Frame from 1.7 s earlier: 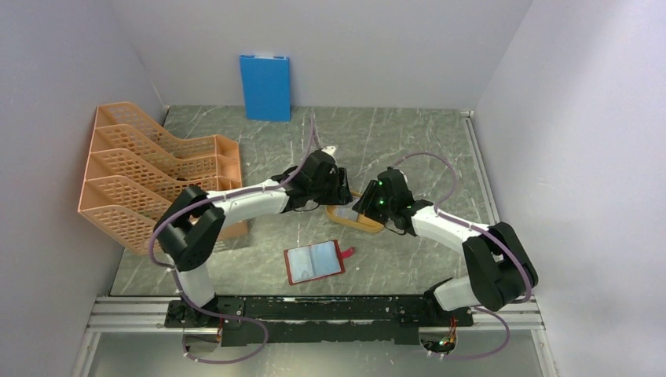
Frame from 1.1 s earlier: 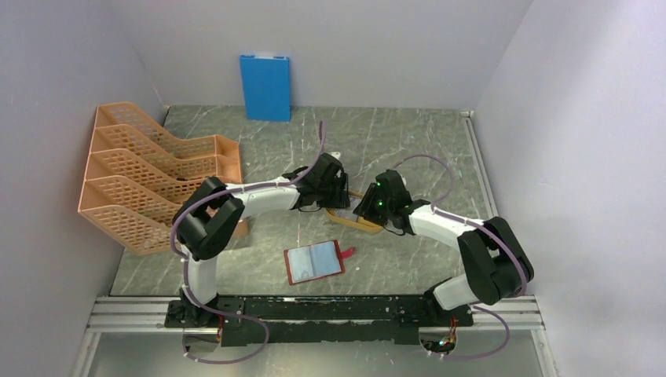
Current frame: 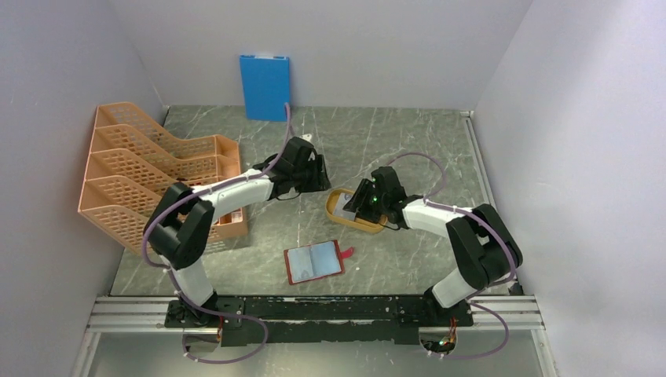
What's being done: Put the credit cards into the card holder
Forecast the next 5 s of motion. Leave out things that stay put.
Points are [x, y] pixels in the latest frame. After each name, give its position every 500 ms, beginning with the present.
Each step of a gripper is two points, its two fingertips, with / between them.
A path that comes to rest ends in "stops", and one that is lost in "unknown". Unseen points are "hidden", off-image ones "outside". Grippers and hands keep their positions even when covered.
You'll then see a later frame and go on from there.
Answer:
robot's left gripper: [317, 188]/[331, 187] [319, 201]/[332, 200] [320, 202]/[333, 201] [316, 193]/[330, 191] [311, 196]/[325, 195] [311, 200]/[324, 198] [311, 203]/[324, 201] [311, 201]/[323, 200] [312, 188]/[325, 187] [309, 195]/[321, 194] [309, 197]/[321, 196]
robot's right gripper: [345, 208]/[357, 214] [340, 206]/[352, 212] [335, 204]/[346, 210] [341, 200]/[360, 208] [339, 201]/[356, 207] [346, 202]/[353, 204] [357, 210]/[362, 212] [353, 205]/[365, 209] [334, 198]/[360, 205] stops

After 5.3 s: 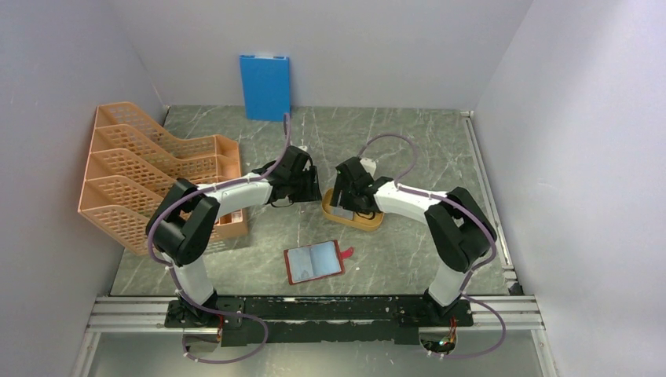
robot's right gripper: [334, 203]/[355, 208] [337, 200]/[358, 206] [342, 206]/[356, 210] [351, 206]/[354, 207] [360, 213]/[363, 214] [345, 202]/[363, 209] [344, 202]/[357, 206] [353, 202]/[355, 203] [344, 204]/[360, 211] [342, 203]/[359, 210] [339, 198]/[357, 205]

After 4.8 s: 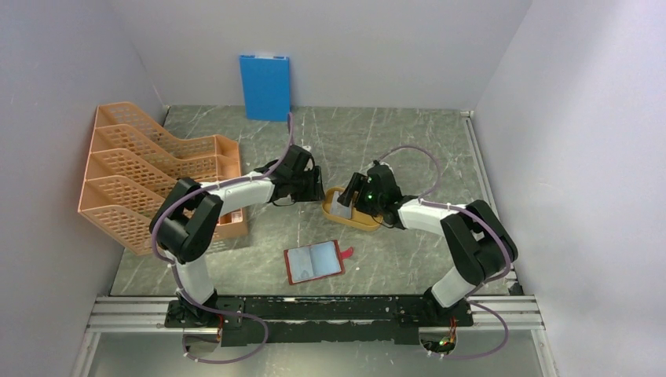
robot's right gripper: [339, 200]/[357, 207] [342, 198]/[357, 203] [351, 199]/[358, 202] [354, 208]/[361, 210] [348, 210]/[350, 211] [346, 209]/[347, 209] [343, 207]/[344, 207] [341, 203]/[342, 203] [343, 198]/[354, 204] [342, 195]/[354, 201] [348, 197]/[353, 199]

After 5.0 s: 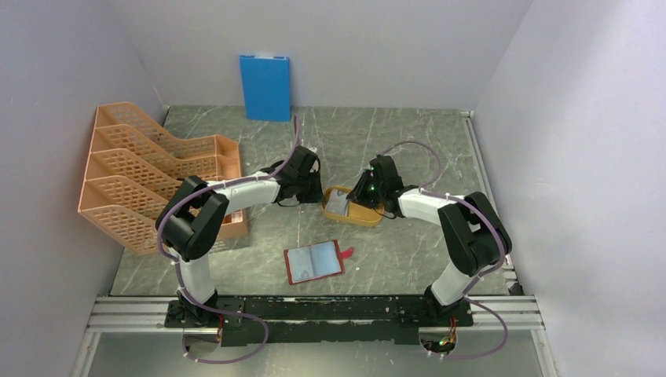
white credit card: [337, 202] [338, 202] [338, 202] [341, 204] [344, 205] [348, 206] [350, 207] [353, 208] [353, 208] [352, 204] [353, 198]
robot's right gripper: [348, 197]/[353, 200] [346, 201]/[357, 207] [343, 197]/[349, 200] [348, 197]/[351, 198] [349, 202]/[357, 206] [351, 205]/[356, 207] [355, 206]/[361, 209] [356, 207]/[360, 209] [360, 205]/[361, 206] [359, 204]/[359, 204] [357, 191]/[357, 191]

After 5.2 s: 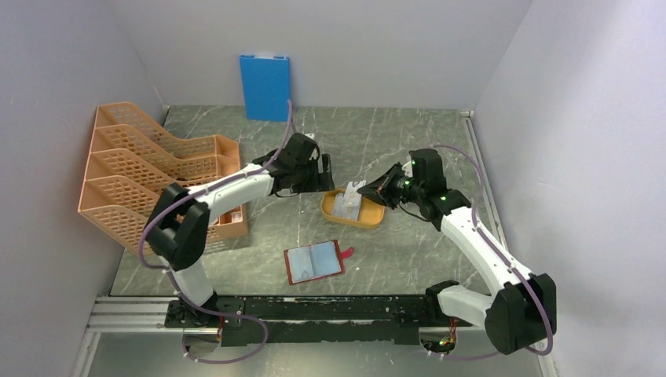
white credit card: [354, 195] [356, 192] [355, 238] [338, 247] [331, 253] [334, 258] [334, 262] [328, 264] stops
robot's left gripper: [312, 191]/[335, 189] [284, 189]/[311, 184] [269, 232]/[290, 232] [278, 251]/[301, 254] [273, 263]/[292, 263] [292, 258]/[304, 259] [288, 251]/[300, 252] [282, 260]/[290, 260] stops
robot's right gripper: [359, 191]/[359, 191] [361, 189]/[361, 189] [360, 231]/[360, 231] [342, 246]/[342, 246] [329, 248]/[329, 248] [340, 256]/[340, 256] [336, 259]/[336, 259] [330, 259]/[330, 259] stops

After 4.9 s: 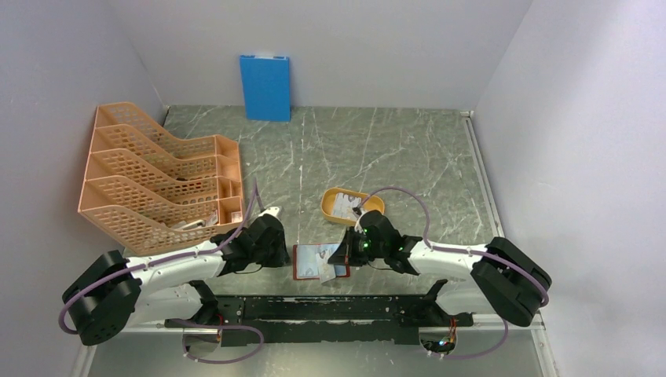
white credit card: [326, 266] [325, 263] [323, 260] [321, 259] [318, 261] [316, 261] [315, 262] [315, 263] [311, 263] stops
robot's left gripper: [285, 260]/[289, 260] [288, 259]/[291, 260] [290, 260]/[293, 260] [291, 260]/[294, 260] [292, 260]/[294, 260] [293, 261]/[294, 261] [293, 261]/[294, 261] [293, 262]/[294, 262] [293, 263]/[295, 263] [293, 263]/[294, 263] [277, 247]/[295, 246]
robot's right gripper: [329, 261]/[329, 261] [328, 258]/[328, 258] [327, 254]/[328, 255] [326, 255]/[326, 255] [323, 257]/[323, 257] [323, 258]/[323, 258] [317, 259]/[317, 259] [317, 258]/[326, 261] [312, 259]/[320, 262] [310, 259]/[320, 261] [337, 212]/[352, 214]

